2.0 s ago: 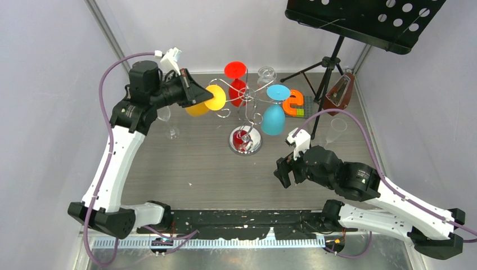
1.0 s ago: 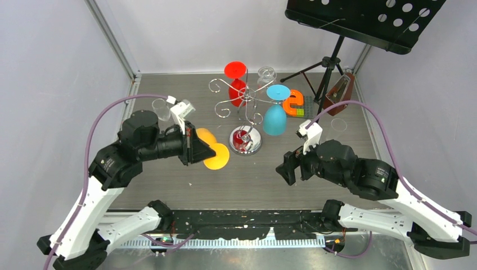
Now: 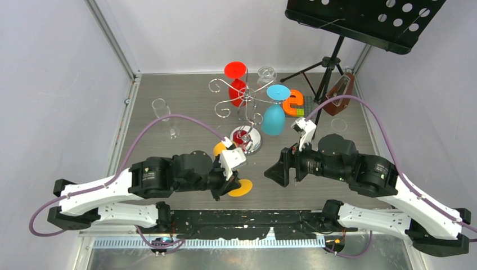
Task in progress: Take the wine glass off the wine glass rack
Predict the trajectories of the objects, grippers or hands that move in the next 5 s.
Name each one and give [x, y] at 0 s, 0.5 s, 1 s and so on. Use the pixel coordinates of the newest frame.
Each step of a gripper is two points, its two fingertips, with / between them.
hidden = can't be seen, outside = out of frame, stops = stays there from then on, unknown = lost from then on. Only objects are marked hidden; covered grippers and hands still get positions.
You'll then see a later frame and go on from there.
orange wine glass: [230, 165] [235, 163] [235, 164] [236, 164] [234, 164] [237, 163] [242, 163] [246, 158] [252, 159] [258, 160] [256, 161]
robot's left gripper: [241, 185]/[241, 185] [245, 187]/[245, 187] [248, 191]/[248, 191] [246, 191]/[246, 191] [249, 193]/[249, 193] [250, 186]/[257, 204] [242, 172]/[256, 197] [230, 166]/[246, 186] [222, 161]/[237, 174] [218, 161]/[231, 165] [219, 164]/[230, 164]
robot's right gripper: [265, 173]/[279, 162] [246, 179]/[258, 171] [237, 179]/[248, 175] [237, 179]/[242, 178] [239, 180]/[239, 180] [242, 180]/[243, 179] [250, 178]/[250, 177] [256, 169]/[257, 168] [266, 165]/[267, 163] [272, 166]/[273, 164] [267, 164]/[267, 163]

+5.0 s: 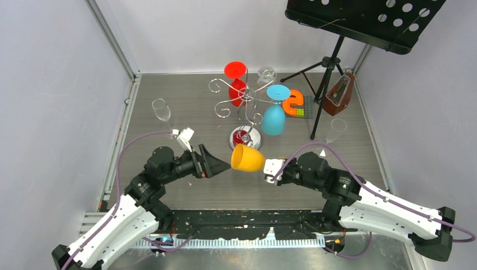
orange wine glass: [256, 160] [248, 164] [242, 165] [239, 166] [229, 163] [213, 158] [194, 151] [176, 145] [163, 144] [159, 144] [159, 144]
robot's left gripper: [219, 164]/[230, 164] [218, 166]/[228, 163] [220, 167]/[225, 166] [222, 167]/[222, 167] [217, 164]/[217, 164] [199, 156]/[199, 156] [180, 150]/[180, 150] [163, 143]/[163, 143] [149, 143]/[149, 143] [145, 142]/[146, 141] [139, 143]/[149, 140]
robot's right gripper: [267, 164]/[268, 163] [259, 166]/[260, 164] [254, 167]/[255, 165] [253, 168]/[253, 166] [256, 168]/[257, 157] [261, 170]/[266, 154] [264, 167]/[274, 148] [261, 163]/[275, 146] [259, 170]/[273, 153] [265, 174]/[278, 158] [264, 175]/[277, 159]

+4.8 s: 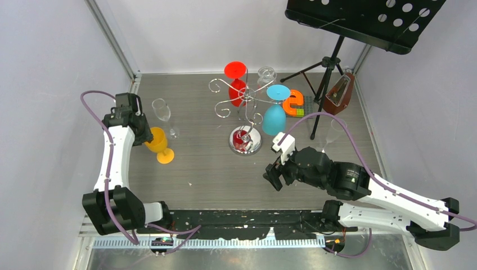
robot's left gripper: [142, 143]/[148, 141] [133, 142]/[152, 135] [144, 133]/[167, 126] [169, 132]/[191, 132] [185, 146]/[204, 151] [189, 155]/[207, 161] [190, 156]/[208, 163] stops
robot's right gripper: [264, 175]/[278, 159] [265, 176]/[278, 159] [269, 167]/[284, 150] [283, 132]/[303, 122] [283, 105]/[301, 102] [285, 90]/[298, 94] [281, 92]/[290, 98] [281, 91]/[287, 95] [284, 89]/[287, 91] stops

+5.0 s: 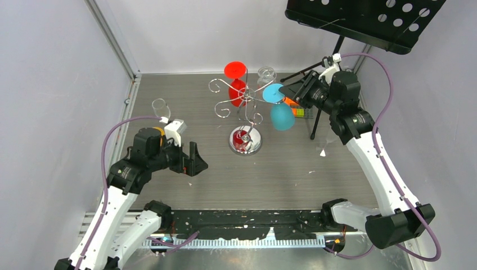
blue wine glass: [279, 108] [281, 107] [280, 103] [279, 104] [280, 105] [281, 105] [278, 108] [271, 109] [271, 104] [278, 102] [290, 107]
robot's right gripper: [280, 89]/[283, 92] [278, 90]/[280, 92] [277, 90]/[277, 90] [279, 90]/[279, 90] [285, 89]/[285, 89] [287, 89]/[287, 89] [284, 92]/[285, 93] [275, 93]/[275, 94] [276, 87]/[276, 87] [285, 83]/[285, 83] [301, 89]/[301, 89]

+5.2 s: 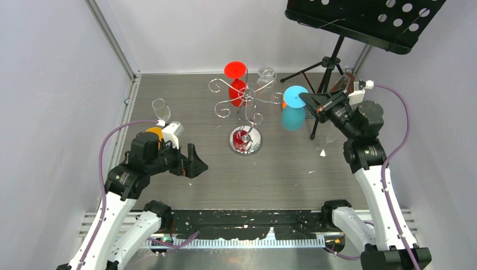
blue wine glass: [294, 109] [290, 131] [264, 154] [249, 157] [234, 154] [218, 155] [207, 153] [207, 152] [208, 157] [205, 170] [205, 180]
robot's left gripper: [190, 161]/[208, 166] [193, 162]/[209, 168] [195, 164]/[210, 169] [198, 167]/[212, 170] [206, 168]/[215, 170] [208, 169]/[216, 170] [209, 169]/[216, 170] [214, 170]/[214, 170] [211, 174]/[211, 174] [205, 188]/[205, 188] [202, 198]/[202, 198]
robot's right gripper: [302, 95]/[302, 95] [293, 123]/[294, 123] [258, 160]/[258, 160] [246, 169]/[246, 168] [232, 176]/[232, 175] [216, 182]/[216, 181] [207, 184]/[207, 183] [206, 181]/[206, 181] [210, 188]/[211, 171] [227, 172]/[231, 151] [229, 172]/[230, 153]

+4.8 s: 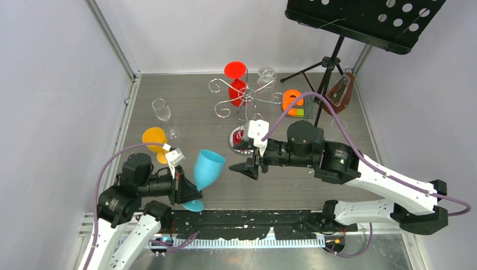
blue wine glass: [205, 177] [206, 189] [208, 189] [213, 189] [217, 189] [237, 182] [284, 159] [305, 152] [312, 146] stops
robot's left gripper: [202, 194]/[203, 194] [202, 205]/[202, 206] [201, 205]/[201, 205] [201, 206]/[201, 206] [198, 194]/[205, 212] [197, 187]/[206, 205] [197, 184]/[206, 203] [196, 186]/[204, 206] [196, 186]/[204, 205] [194, 183]/[205, 199] [190, 164]/[206, 178]
robot's right gripper: [230, 167]/[233, 147] [226, 185]/[223, 167] [221, 194]/[216, 179] [216, 191]/[215, 190] [218, 192]/[218, 192] [249, 184]/[249, 183] [284, 160]/[284, 159] [298, 149]/[299, 149] [306, 141]/[306, 141] [302, 137]/[312, 135] [306, 122]/[319, 120]

